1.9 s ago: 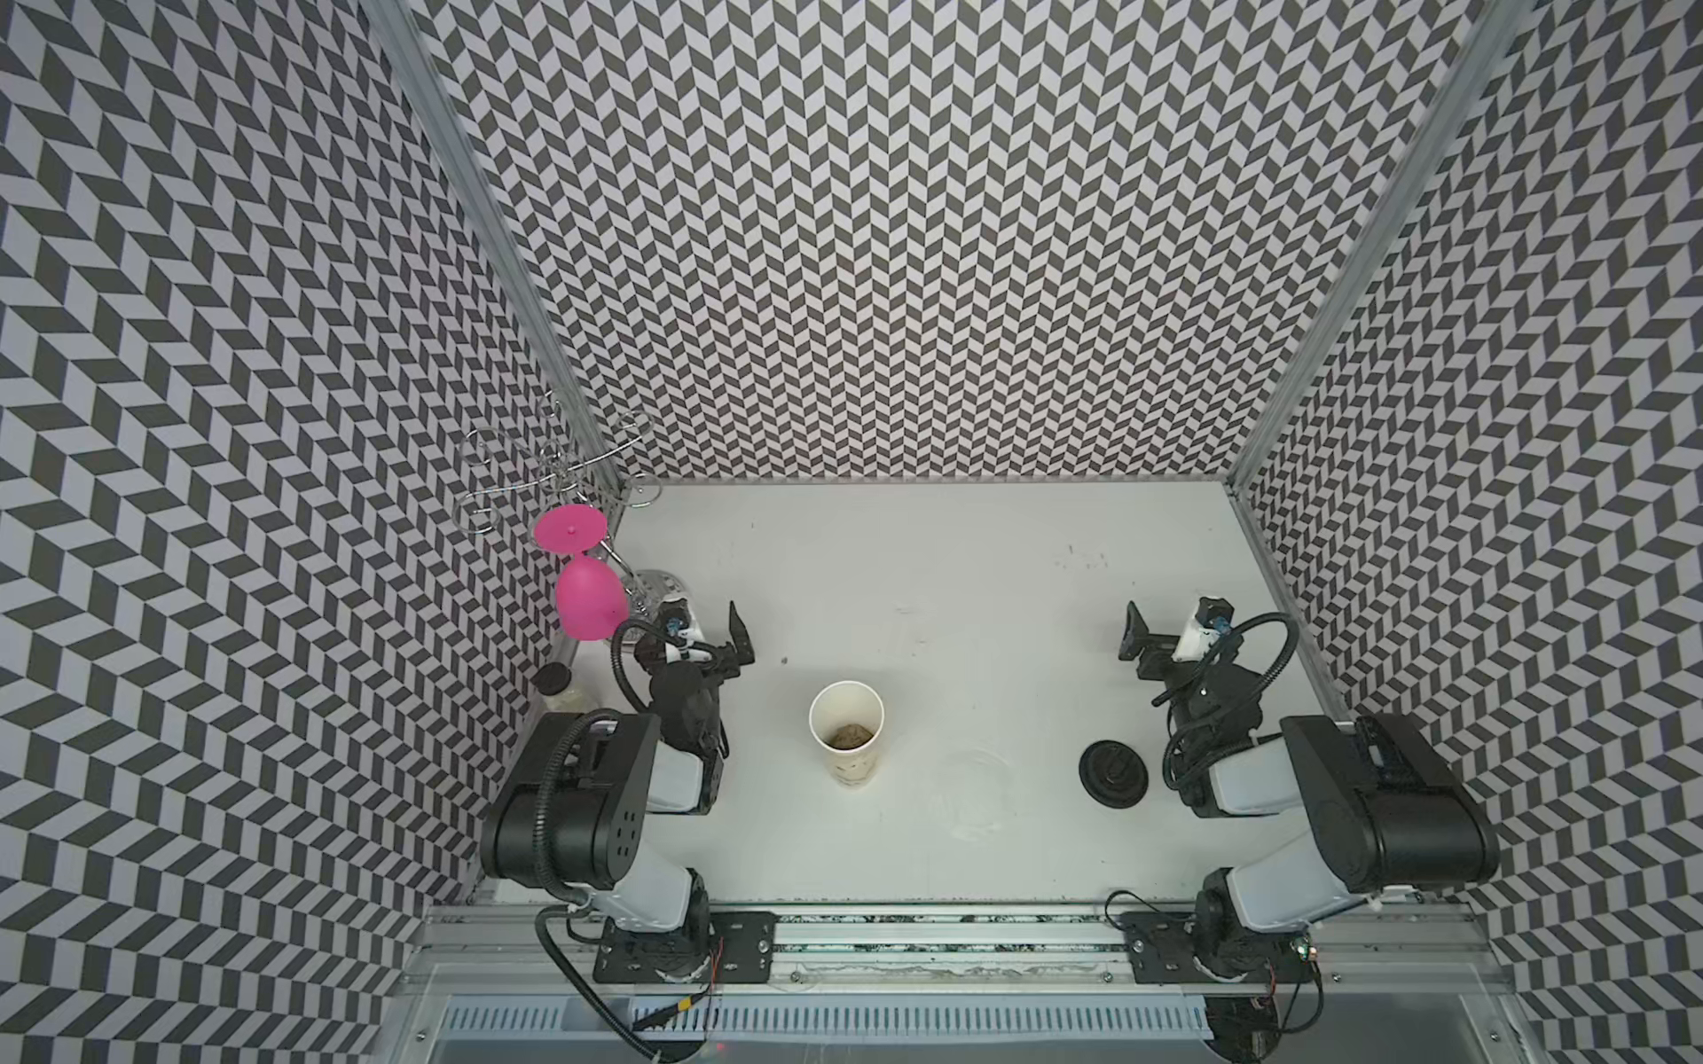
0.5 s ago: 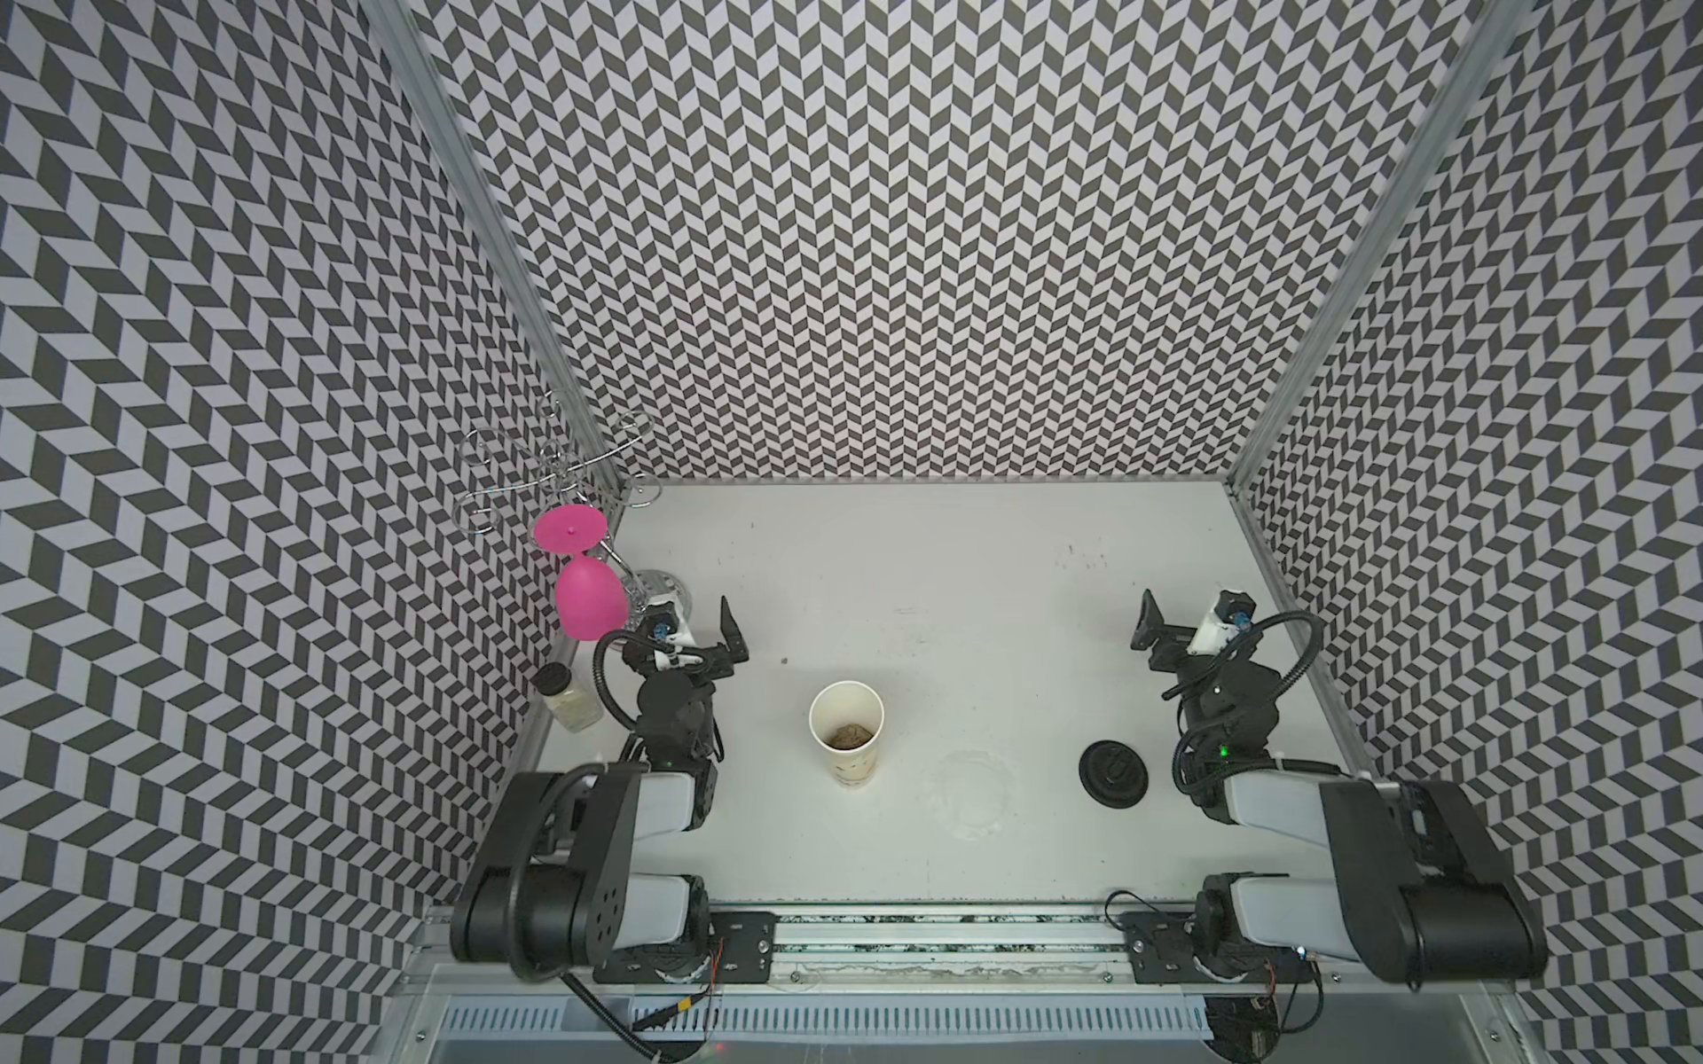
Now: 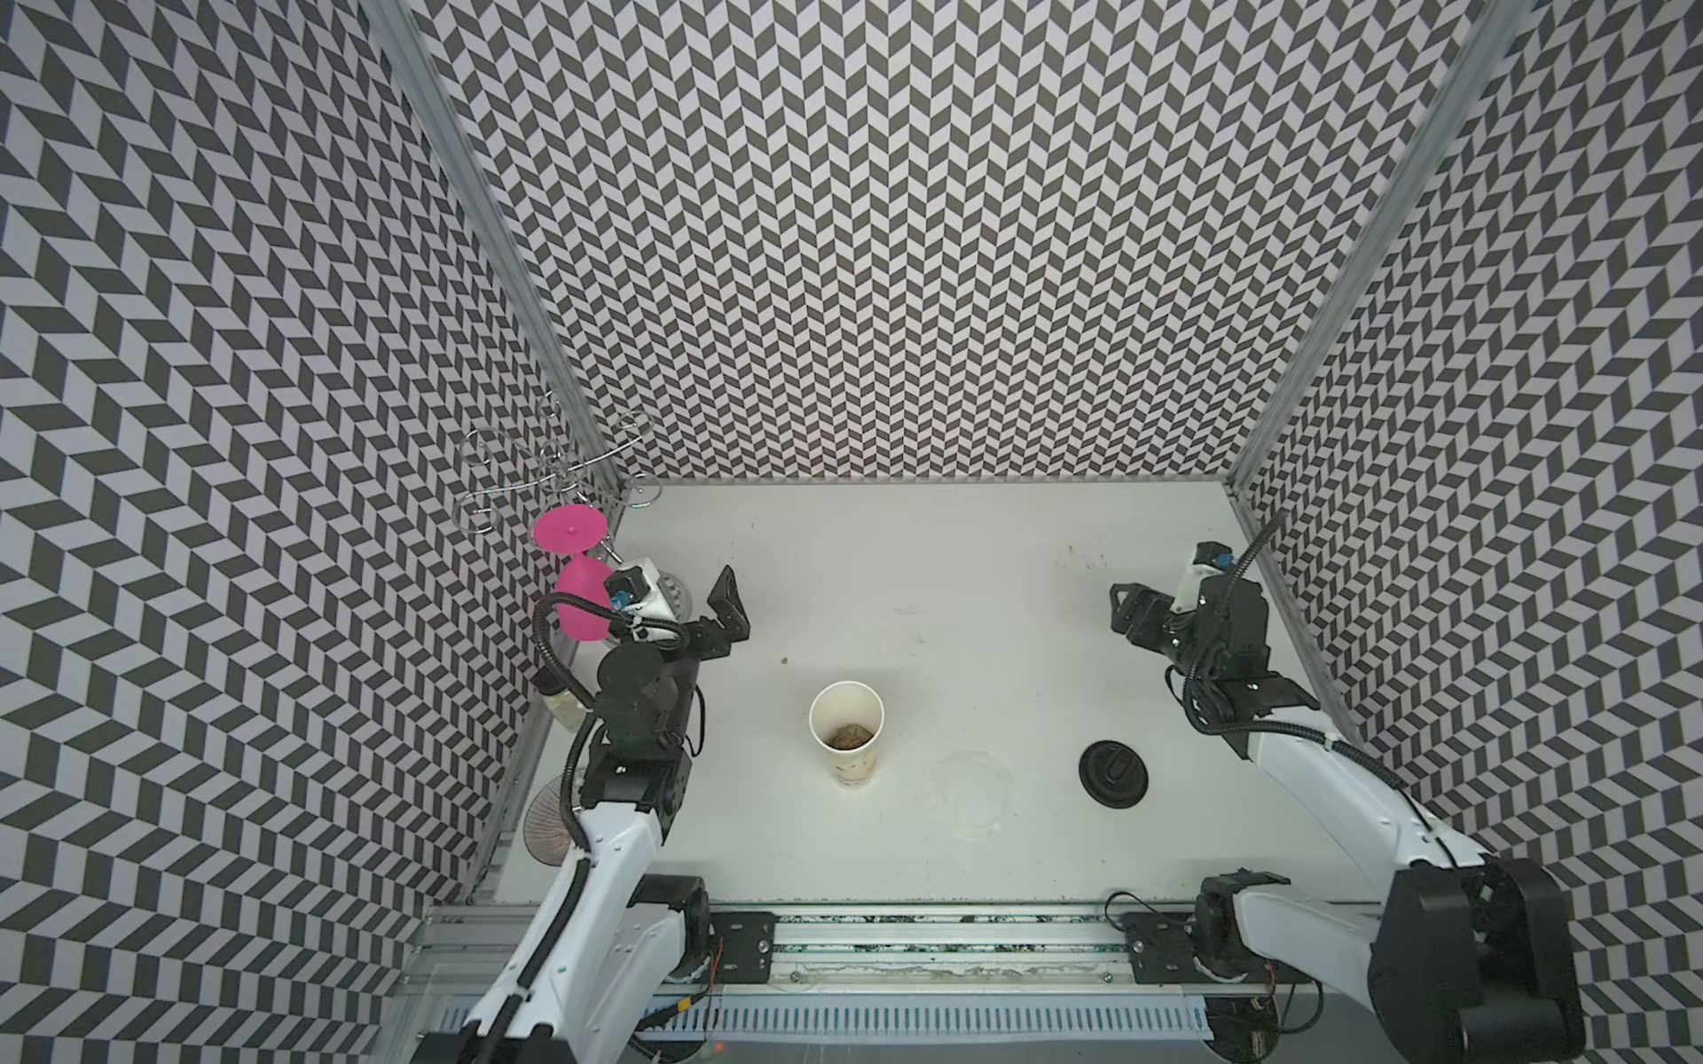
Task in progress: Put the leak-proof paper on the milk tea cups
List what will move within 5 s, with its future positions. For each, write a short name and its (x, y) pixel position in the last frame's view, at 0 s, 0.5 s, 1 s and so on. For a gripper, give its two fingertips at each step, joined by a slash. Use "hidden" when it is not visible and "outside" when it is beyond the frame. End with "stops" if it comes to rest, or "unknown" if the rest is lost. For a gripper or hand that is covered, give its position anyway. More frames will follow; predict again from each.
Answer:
paper milk tea cup: (846, 731) (846, 731) (846, 731) (846, 731) (846, 731) (851, 713) (876, 673) stops
robot's left gripper: (662, 583)/(730, 569) (720, 674)/(766, 649) (767, 772)/(796, 738) (752, 757)/(781, 719) (746, 755)/(774, 716) (744, 753)/(771, 712) (744, 753)/(771, 712) (745, 750)/(771, 710) (761, 755)/(788, 716) (843, 838)/(878, 814) (854, 831)/(887, 805)
robot's right gripper: (1110, 589)/(1156, 605) (1007, 701)/(1049, 706) (954, 738)/(990, 734) (865, 695)/(894, 689) (864, 699)/(881, 695) (875, 680)/(878, 680) (903, 642)/(906, 642) (907, 634)/(912, 634) (899, 619)/(929, 617) (1009, 767)/(1044, 770) (967, 791)/(998, 793)

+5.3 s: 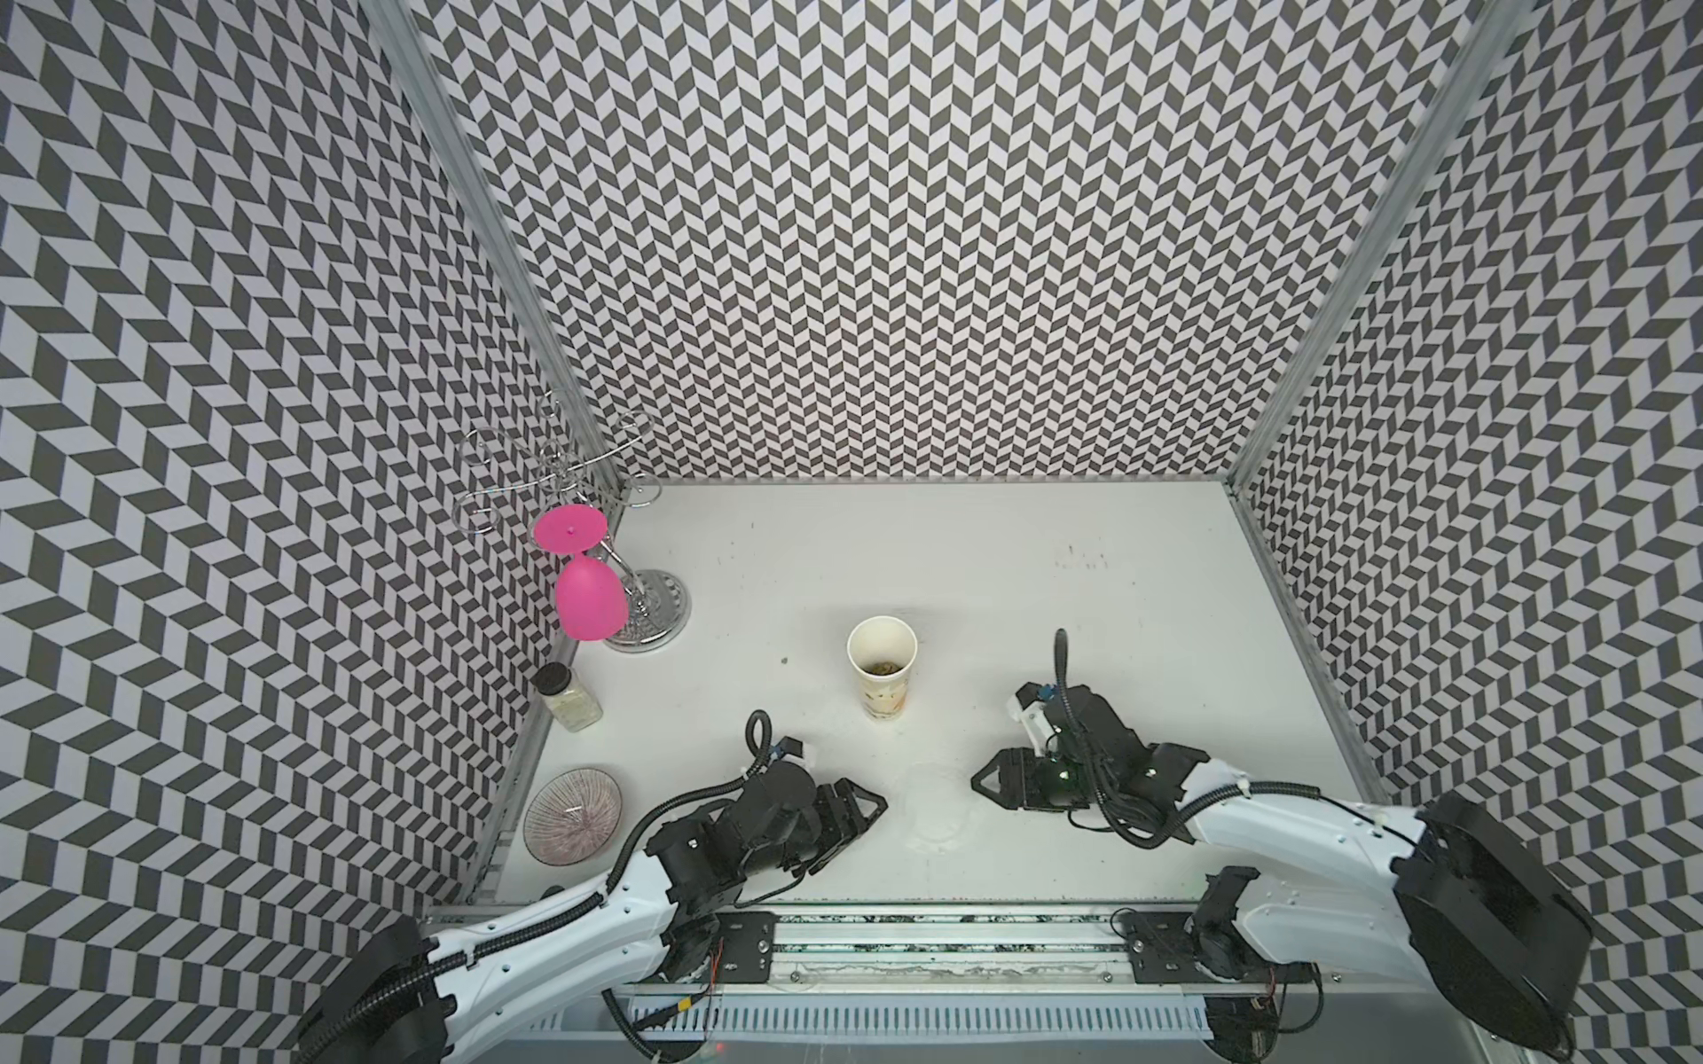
translucent round leak-proof paper: (934, 801) (924, 805) (918, 807) (934, 784) (963, 712) (937, 590) (873, 622) (876, 633) stops
robot's left gripper: (854, 829)/(885, 804) (871, 824)/(900, 803) (875, 822)/(899, 804) (874, 821)/(899, 801) (826, 737)/(855, 710) (773, 656)/(796, 623) (792, 656)/(812, 624) (822, 667)/(845, 636) stops
robot's right gripper: (972, 785)/(999, 789) (945, 800)/(966, 804) (935, 810)/(949, 814) (937, 801)/(938, 802) (995, 706)/(997, 706) (950, 594)/(950, 595) (892, 609)/(893, 609) (905, 626)/(906, 626) (911, 632)/(917, 633) (915, 637)/(922, 638) (921, 630)/(937, 631)

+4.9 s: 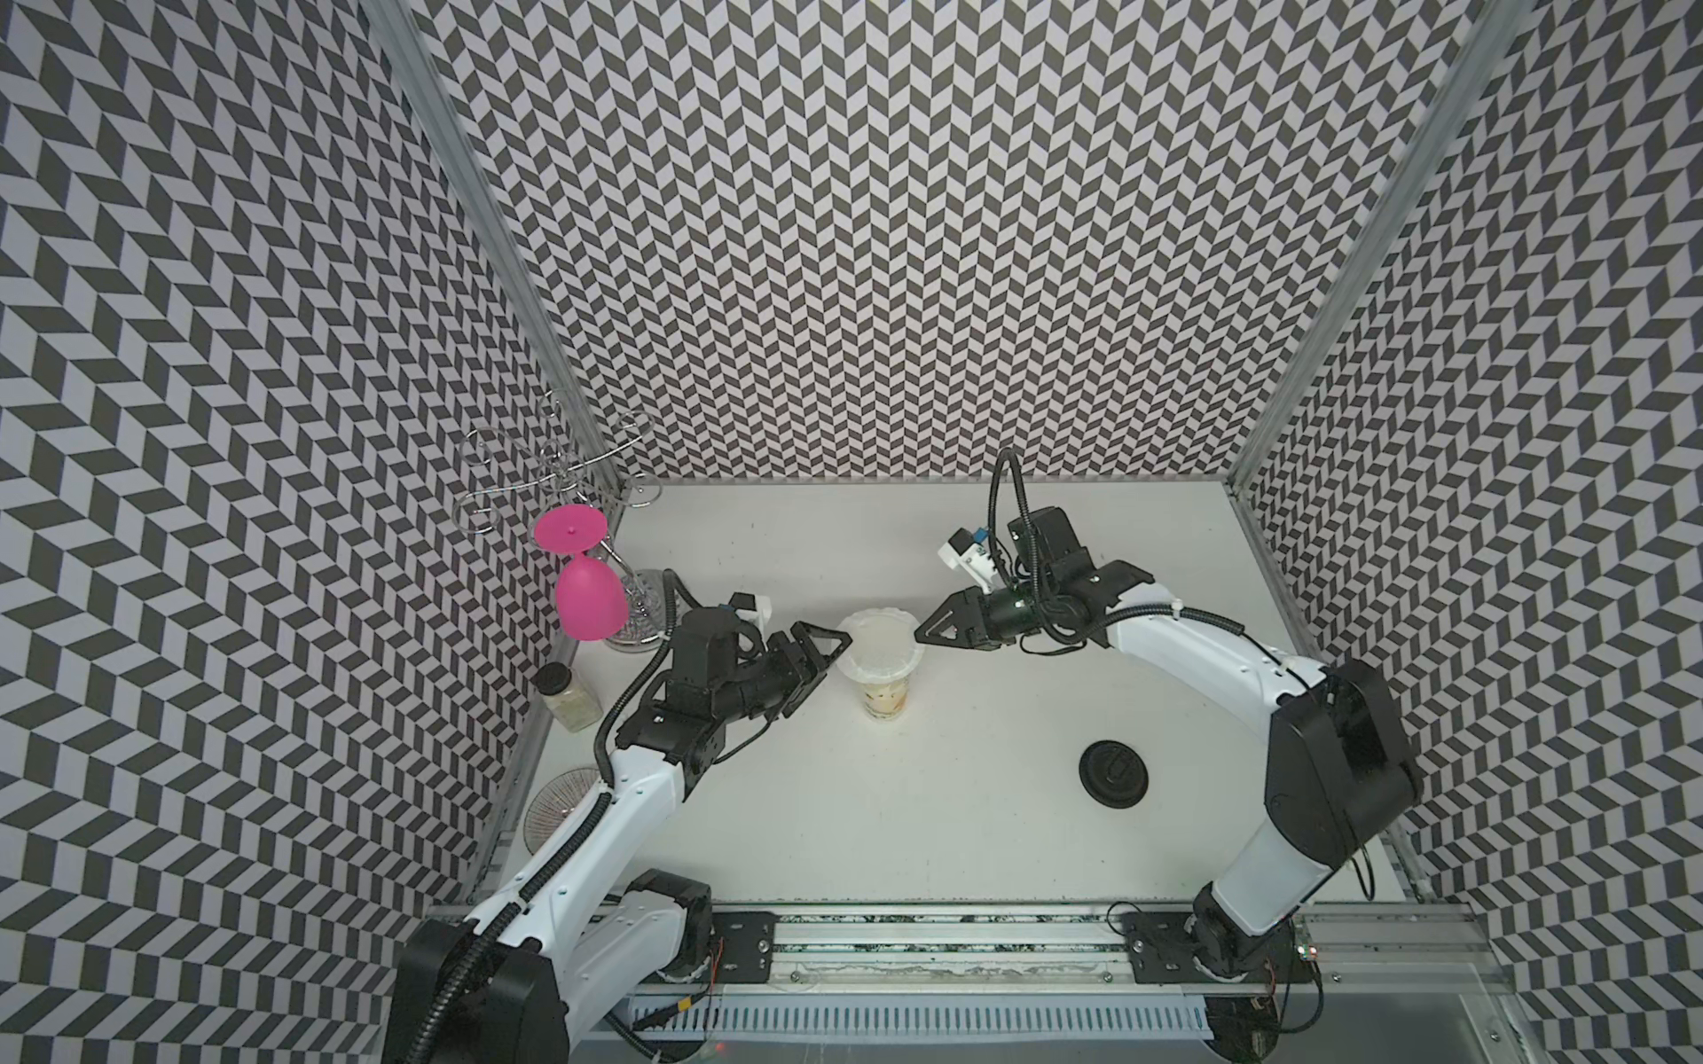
black cup lid: (1112, 774) (1112, 774) (1112, 774) (1112, 774) (1113, 774) (1113, 761) (1105, 708) (1001, 620) (911, 614) (885, 626) (883, 635)
robot's left gripper: (827, 669)/(850, 638) (813, 655)/(838, 626) (799, 655)/(826, 625) stops
robot's right gripper: (916, 636)/(929, 638) (1035, 656)/(1072, 663) (1082, 741)/(1151, 776) (1091, 752)/(1152, 786) (1092, 755)/(1146, 785) (1094, 757)/(1143, 783) (1089, 700)/(1137, 723) (973, 613)/(1022, 608) (883, 612)/(927, 591) (864, 633)/(906, 609) (864, 642)/(904, 616)

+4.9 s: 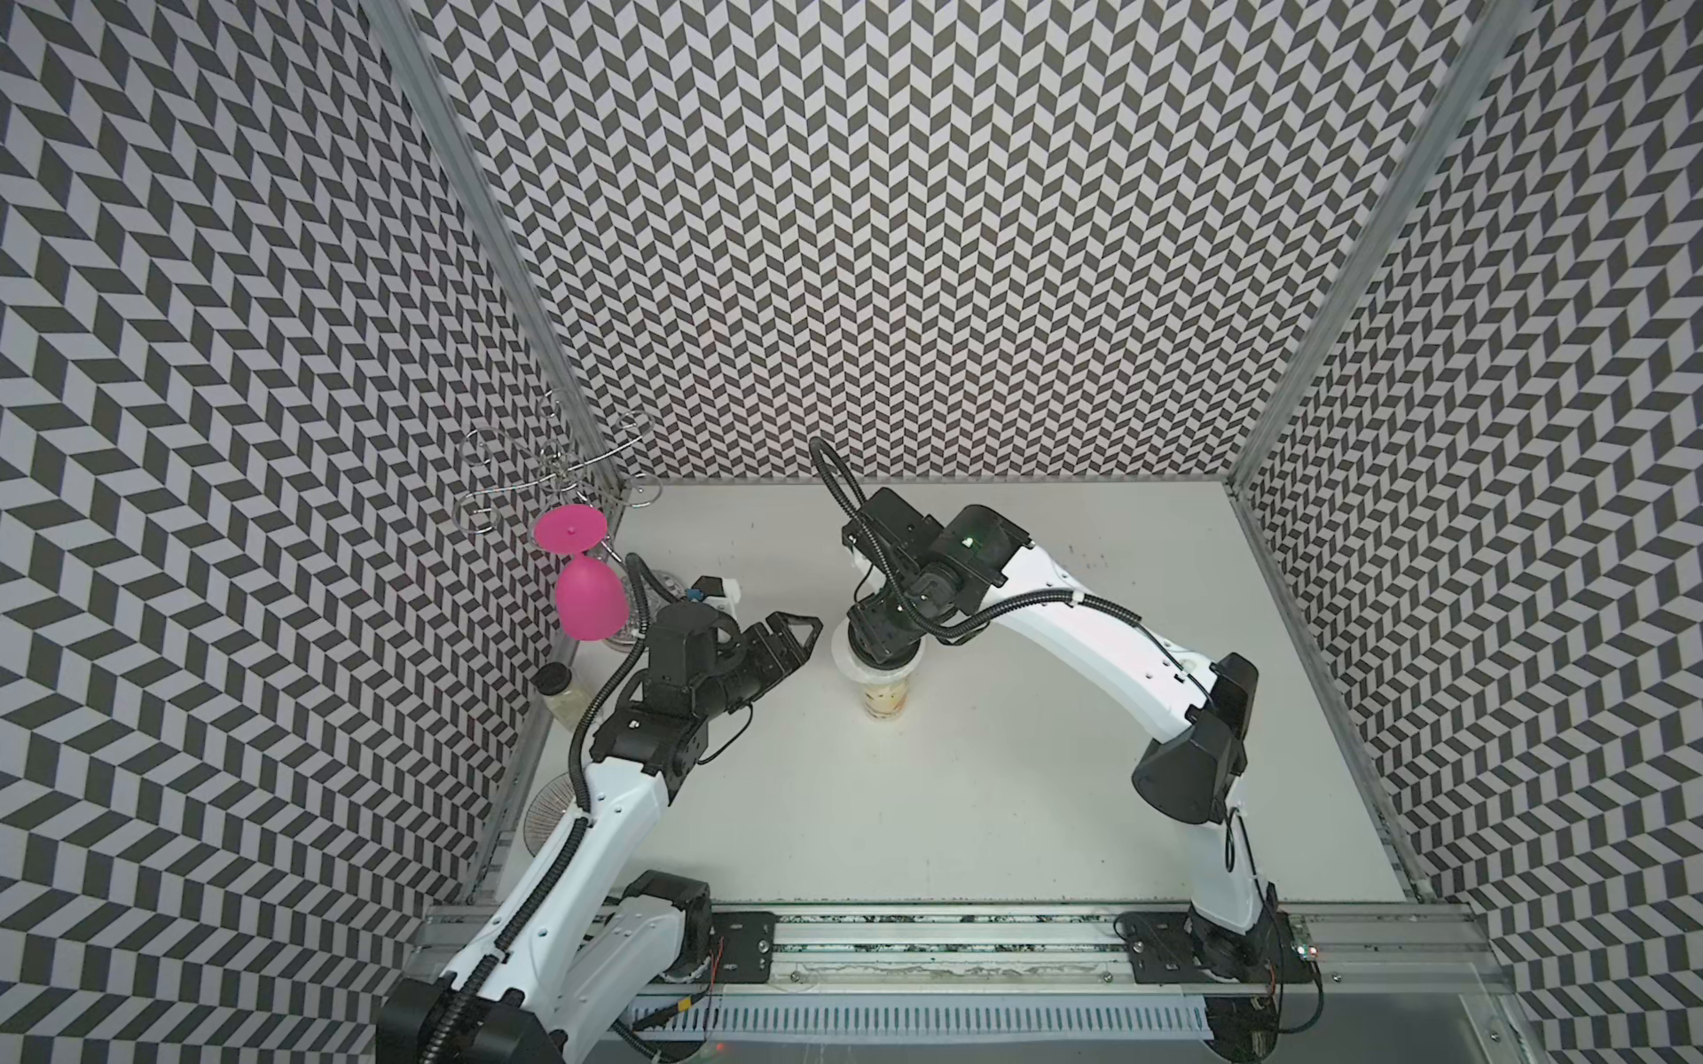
robot's left gripper: (788, 647)/(819, 622) (787, 650)/(819, 625) (787, 650)/(819, 625) (787, 650)/(819, 625) (789, 650)/(820, 625) (798, 651)/(828, 626) (822, 665)/(845, 642) (830, 665)/(852, 642) stops

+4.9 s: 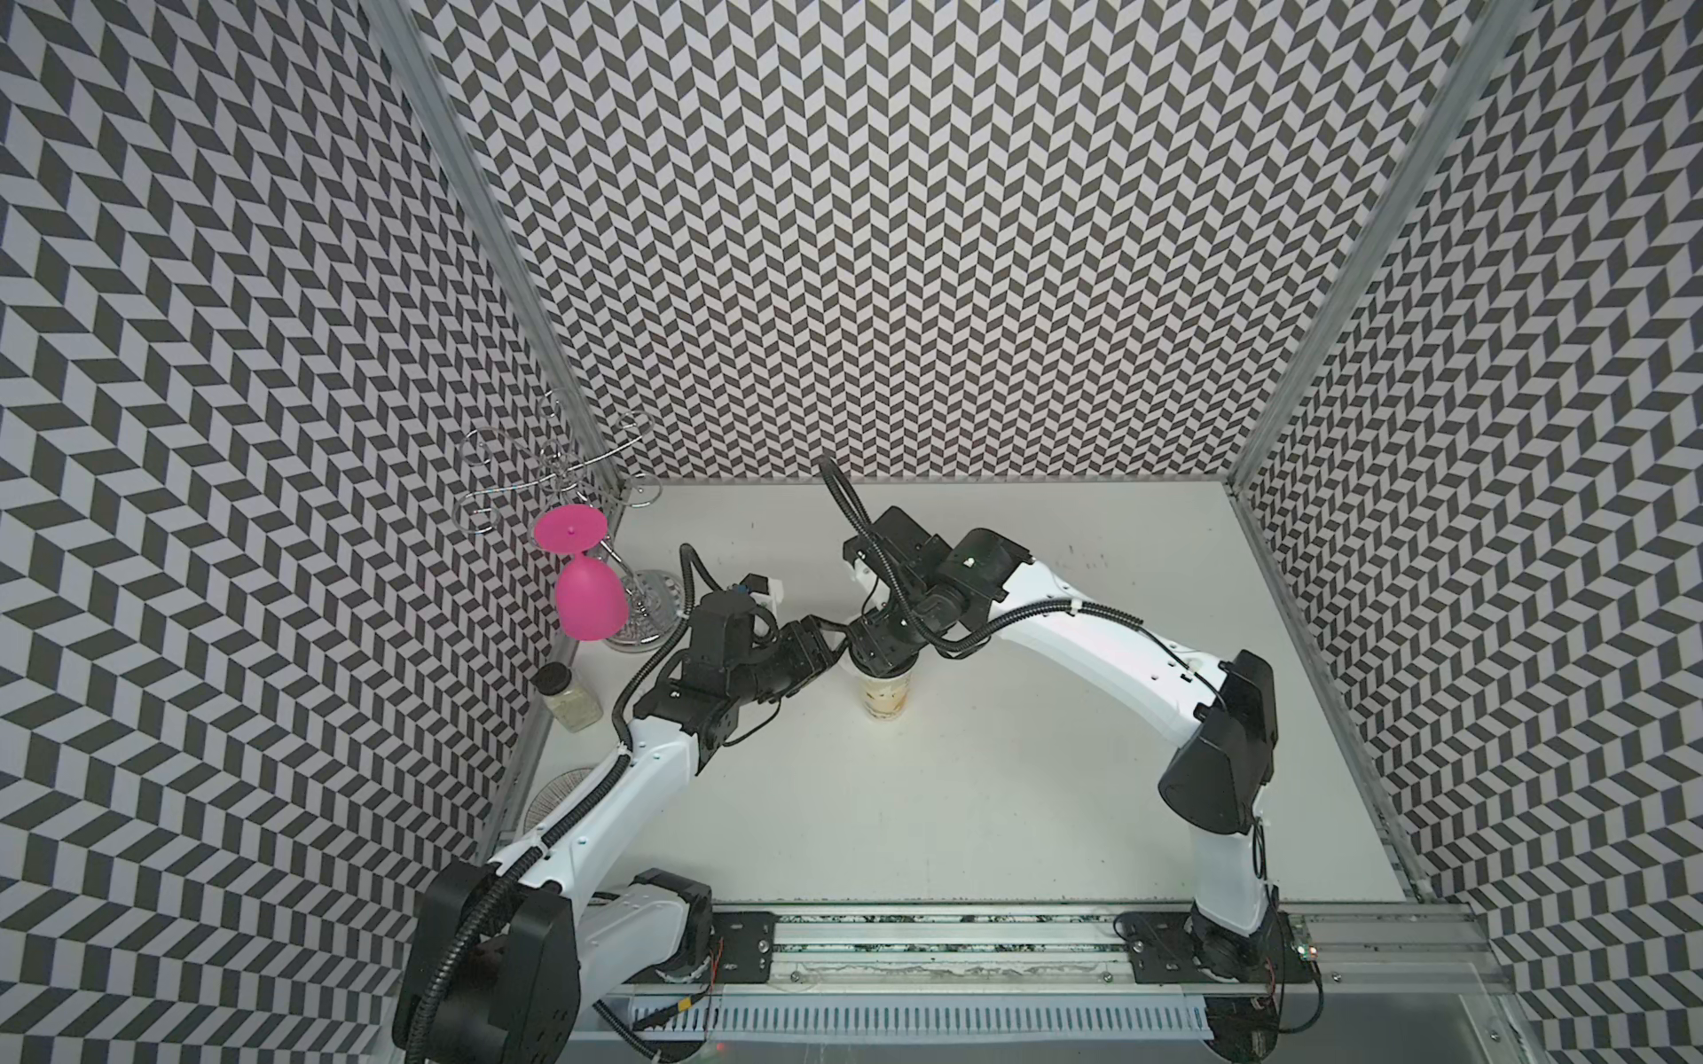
robot's right gripper: (857, 656)/(902, 628) (859, 656)/(901, 629) (860, 657)/(902, 630) (862, 657)/(903, 629) (858, 665)/(912, 628) (867, 622)/(922, 598) (906, 641)/(945, 641) (892, 649)/(925, 650) (894, 653)/(924, 654) (892, 652)/(923, 654) (911, 620)/(944, 623)

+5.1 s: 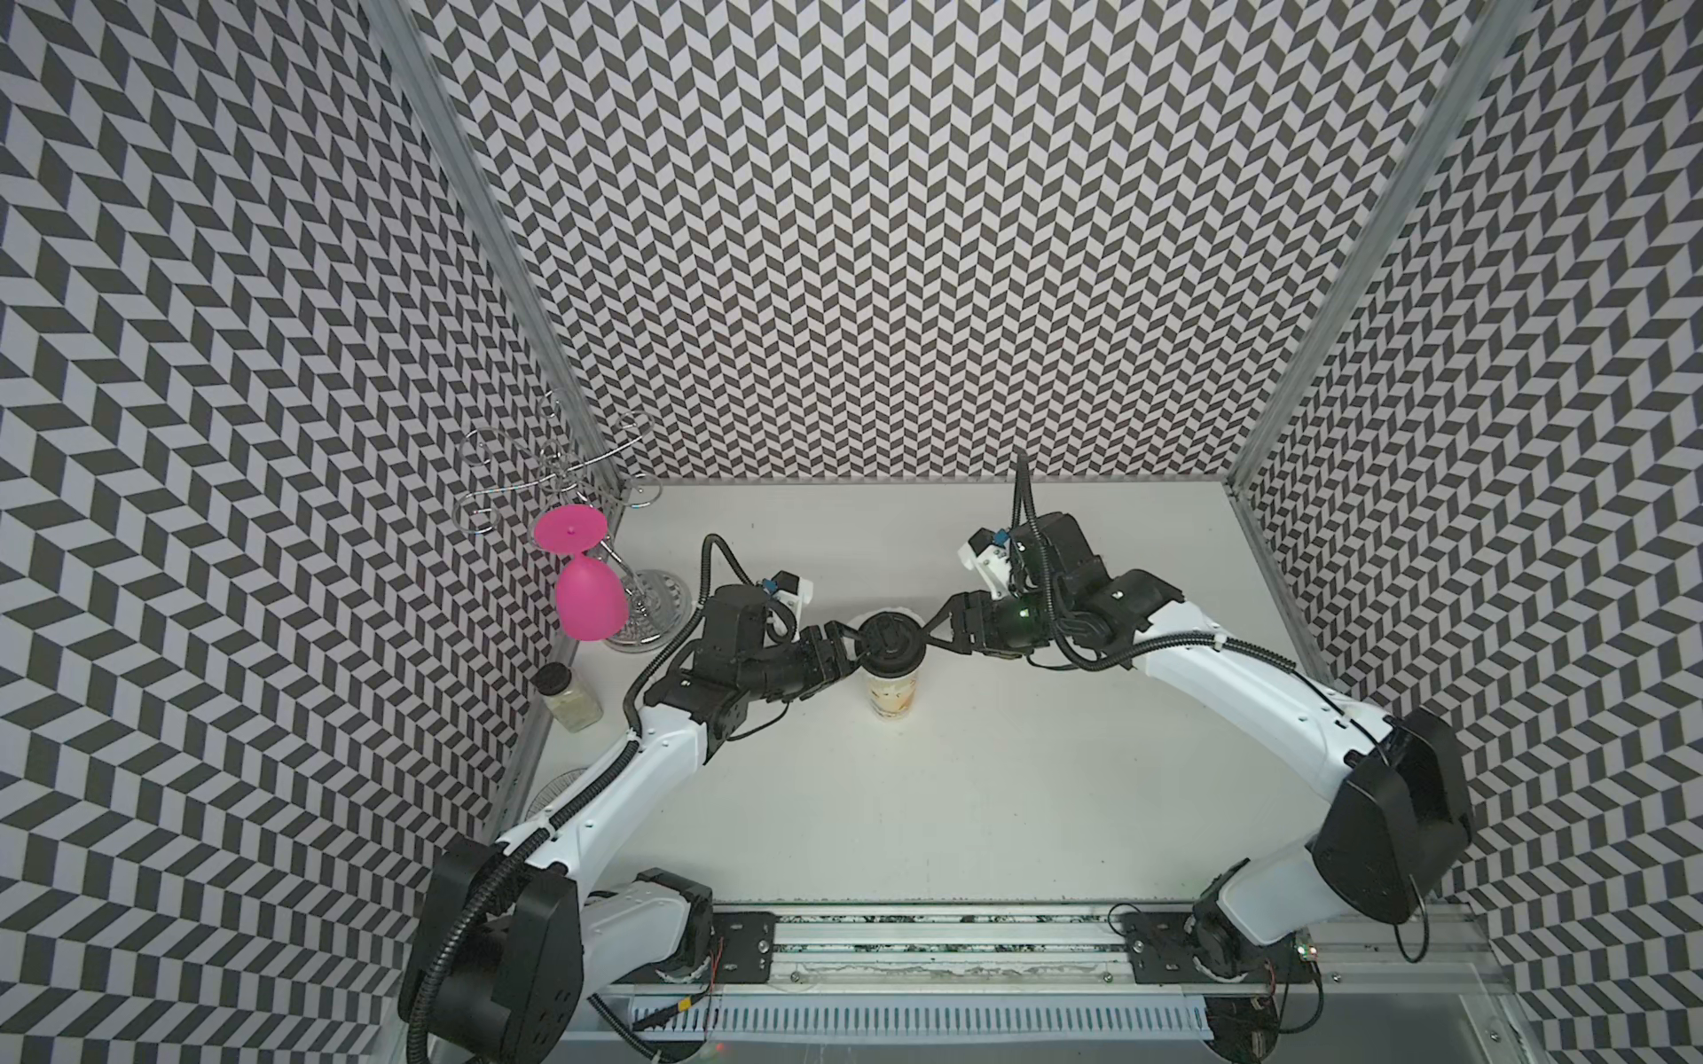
robot's right gripper: (921, 636)/(952, 641) (917, 656)/(944, 663) (913, 662)/(937, 667) (914, 664)/(935, 669) (909, 640)/(932, 645) (922, 616)/(939, 620) (918, 628)/(932, 633) (918, 630)/(926, 633) (917, 629)/(923, 631) (914, 601)/(931, 606) (897, 629)/(924, 634)

